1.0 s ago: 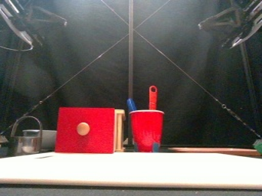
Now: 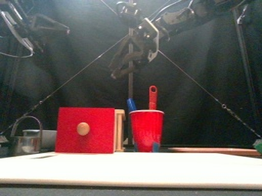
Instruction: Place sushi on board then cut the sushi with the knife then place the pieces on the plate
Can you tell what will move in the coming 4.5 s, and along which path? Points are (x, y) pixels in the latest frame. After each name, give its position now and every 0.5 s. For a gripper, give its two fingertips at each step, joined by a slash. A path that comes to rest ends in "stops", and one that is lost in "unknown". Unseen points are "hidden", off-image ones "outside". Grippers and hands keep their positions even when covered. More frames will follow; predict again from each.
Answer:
green segmented toy sushi roll: hidden hidden hidden hidden hidden hidden (97, 93) (143, 82) (172, 108) (172, 122)
left gripper: (68, 32)/(43, 52) (67, 35)/(42, 55) (66, 39)/(41, 59) (65, 42)/(39, 61) (63, 45)/(38, 63) (63, 45)/(37, 65) (63, 45)/(37, 63) (64, 45)/(38, 65) (66, 49)/(39, 67) (67, 53)/(40, 69)
right gripper: (110, 68)/(113, 77) (102, 80)/(104, 88) (95, 92)/(95, 100) (91, 101)/(90, 108) (93, 109)/(90, 115) (92, 112)/(90, 115) (100, 81)/(99, 84) (144, 65)/(145, 70) (169, 89)/(172, 94) (168, 102)/(173, 108)

